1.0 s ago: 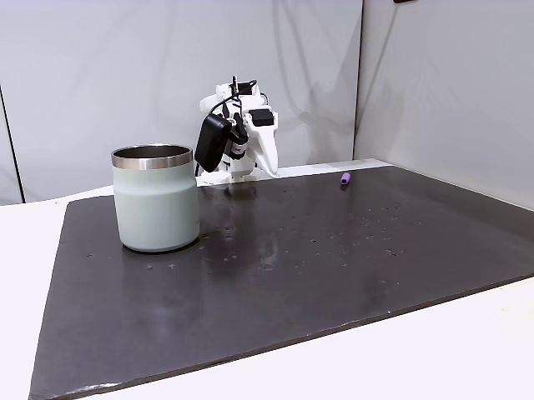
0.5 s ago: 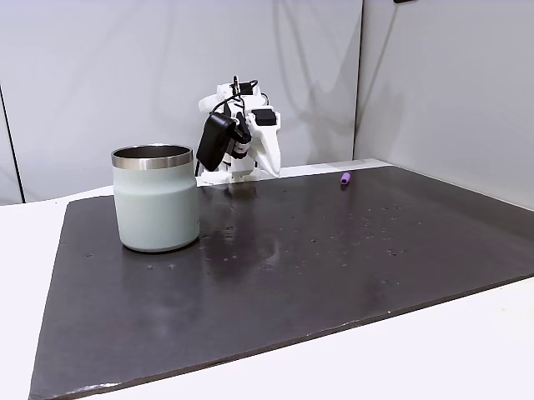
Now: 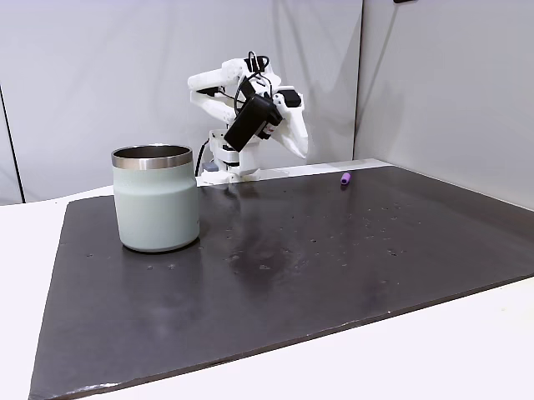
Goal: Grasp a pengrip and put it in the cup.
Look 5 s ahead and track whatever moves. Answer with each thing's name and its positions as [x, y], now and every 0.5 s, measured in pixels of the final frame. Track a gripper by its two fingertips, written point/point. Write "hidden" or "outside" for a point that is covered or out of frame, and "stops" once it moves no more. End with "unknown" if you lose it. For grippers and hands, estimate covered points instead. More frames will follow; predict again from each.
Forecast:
purple pen grip: [345, 178] [345, 178] [345, 178] [345, 178] [341, 178] [337, 177] [310, 160] [261, 140] [209, 120] [163, 123] [153, 121]
white robot gripper: [305, 157]/[302, 157] [340, 144]/[332, 147] [356, 163]/[335, 166] [356, 175]/[335, 177] [348, 180]/[335, 180] [342, 178]/[333, 179] [314, 160]/[307, 160] [265, 141]/[258, 139] [212, 121]/[206, 118] [166, 125]/[162, 122] [156, 123]/[153, 119]

